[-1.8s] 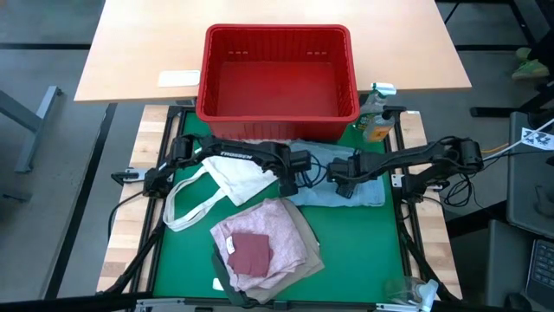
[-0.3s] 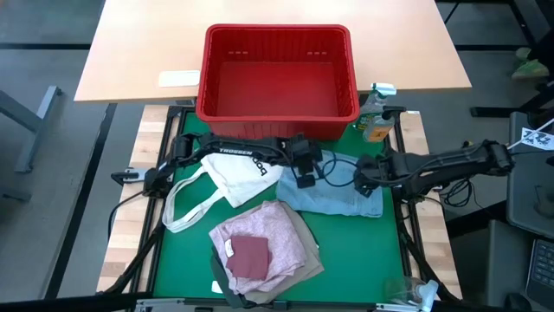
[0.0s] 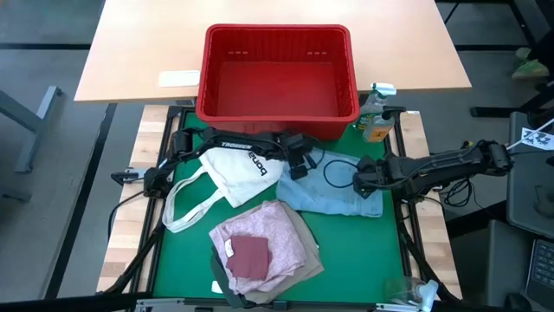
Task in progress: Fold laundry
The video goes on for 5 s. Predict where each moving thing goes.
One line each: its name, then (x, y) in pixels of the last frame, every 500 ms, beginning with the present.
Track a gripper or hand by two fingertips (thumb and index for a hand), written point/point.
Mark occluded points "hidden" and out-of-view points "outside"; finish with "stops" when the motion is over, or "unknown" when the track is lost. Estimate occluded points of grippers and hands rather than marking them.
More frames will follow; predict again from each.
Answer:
robot's left gripper: (301, 153)/(303, 158) (290, 152)/(292, 157) (293, 152)/(295, 157) (292, 181)/(292, 187) (289, 198)/(288, 204) (285, 199)/(285, 205) (287, 194)/(286, 200) (290, 194)/(289, 200) (293, 194)/(292, 200) (291, 194)/(290, 200) (280, 192)/(279, 198)
robot's right gripper: (366, 175)/(373, 168) (365, 175)/(373, 169) (362, 175)/(370, 169) (351, 194)/(357, 187) (350, 199)/(355, 190) (352, 202)/(357, 194) (353, 202)/(357, 193) (356, 211)/(359, 201) stops

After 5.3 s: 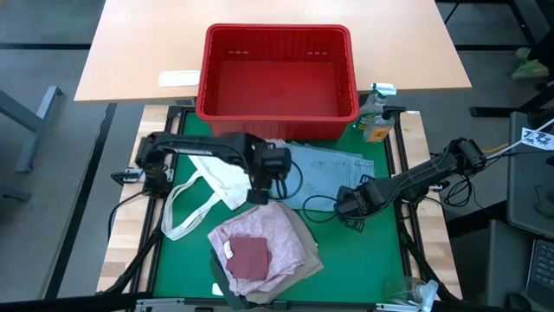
light blue folded jeans: (325, 178) (325, 178) (325, 178) (325, 178) (325, 177) (325, 176) (325, 175) (323, 174) (319, 173) (310, 175) (294, 182)
robot's left gripper: (271, 178)/(270, 185) (265, 167)/(265, 173) (278, 165)/(276, 175) (294, 183)/(291, 197) (299, 199)/(295, 211) (299, 192)/(296, 204) (299, 194)/(297, 201) (297, 197)/(297, 197) (296, 188)/(296, 188) (283, 179)/(283, 179) (278, 181)/(278, 181)
robot's right gripper: (355, 209)/(358, 199) (354, 209)/(358, 199) (353, 209)/(356, 200) (353, 211)/(358, 196) (361, 213)/(366, 198) (357, 213)/(362, 199) (357, 212)/(362, 199) (356, 206)/(358, 203) (353, 206)/(355, 203) (344, 200)/(345, 197) (334, 197)/(335, 194)

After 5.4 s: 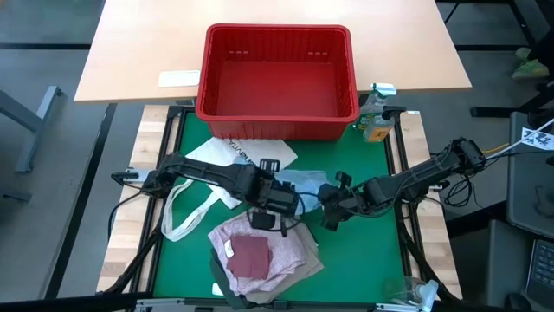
light blue folded jeans: (280, 187) (266, 191) (252, 195) (250, 200) (250, 204) (252, 211) (257, 228) (260, 246) (263, 255) (265, 257) (263, 249)
robot's left gripper: (275, 191)/(275, 192) (257, 214)/(256, 214) (234, 202)/(234, 203) (222, 208)/(222, 208) (213, 215)/(213, 215) (214, 237)/(214, 238) (230, 262)/(230, 262) (245, 290)/(245, 290) (254, 306)/(253, 308) (254, 308)/(254, 310) (249, 280)/(247, 285)
robot's right gripper: (319, 199)/(321, 196) (298, 194)/(299, 191) (287, 194)/(287, 191) (278, 190)/(279, 187) (282, 189)/(282, 186) (286, 205)/(286, 202) (297, 217)/(296, 214) (313, 243)/(312, 240) (320, 261)/(319, 258) (321, 265)/(319, 261) (317, 263)/(314, 255)

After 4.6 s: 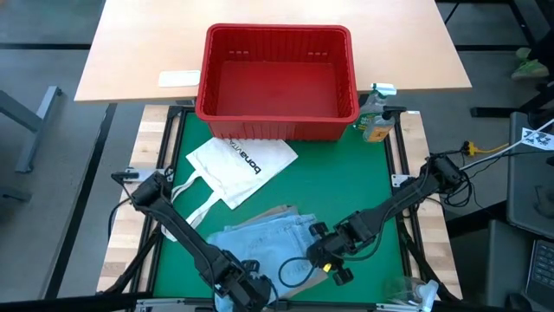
light blue folded jeans: (265, 257) (264, 245) (270, 226) (275, 212) stops
stack of pink, beige and dark folded clothes: (268, 258) (267, 247) (272, 229) (276, 215) stops
robot's left gripper: (252, 304)/(251, 309) (250, 269)/(248, 274) (255, 241)/(253, 245) (253, 242)/(252, 247) (253, 242)/(251, 253) (254, 250)/(252, 260) (260, 235)/(257, 246) (269, 200)/(266, 211) (264, 161)/(263, 172) (269, 166)/(267, 175) (269, 180)/(268, 187)
robot's right gripper: (321, 265)/(318, 260) (317, 261)/(313, 252) (319, 240)/(317, 232) (322, 237)/(321, 229) (322, 238)/(321, 229) (323, 240)/(321, 227) (336, 243)/(333, 228) (327, 224)/(326, 208) (339, 196)/(339, 180) (356, 187)/(359, 172) (358, 185)/(362, 171)

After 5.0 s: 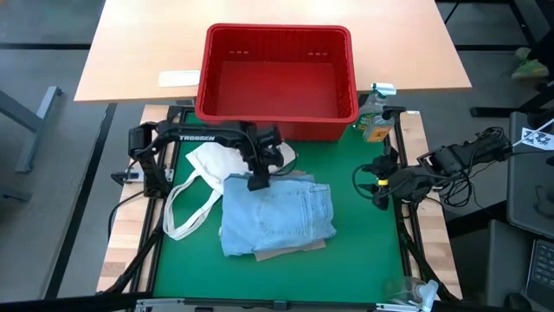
robot's left gripper: (269, 180)/(268, 187) (269, 172)/(269, 180) (270, 181)/(269, 189) (263, 184)/(263, 192) (268, 185)/(268, 193) (269, 184)/(269, 192) (269, 183)/(269, 192) (270, 183)/(271, 191) (268, 180)/(269, 188) (283, 164)/(285, 172) (289, 139)/(292, 147)
robot's right gripper: (358, 185)/(362, 171) (350, 188)/(354, 173) (341, 194)/(346, 185) (330, 187)/(338, 178) (308, 192)/(317, 181) (305, 201)/(312, 190) (305, 206)/(312, 195) (306, 207)/(313, 196) (309, 204)/(316, 193) (314, 199)/(321, 187) (329, 194)/(336, 183)

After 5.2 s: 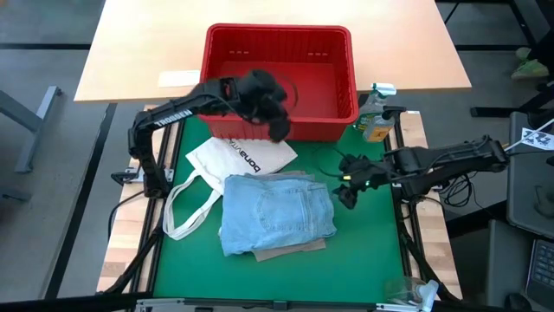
operator's hand: outside outside outside (227, 309)/(214, 299) (228, 310)/(215, 301) (230, 310)/(217, 303) (235, 310)/(222, 305) (252, 310)/(236, 308) (274, 310)/(258, 306) (272, 309)/(259, 302) outside
robot's left gripper: (288, 117)/(292, 124) (266, 76)/(273, 78) (262, 103)/(269, 104) (233, 113)/(241, 116) (241, 128)/(249, 129) (240, 133)/(247, 134) (241, 133)/(249, 134) (267, 134)/(274, 134) (302, 118)/(306, 116) (311, 91)/(313, 91) (304, 71)/(305, 74)

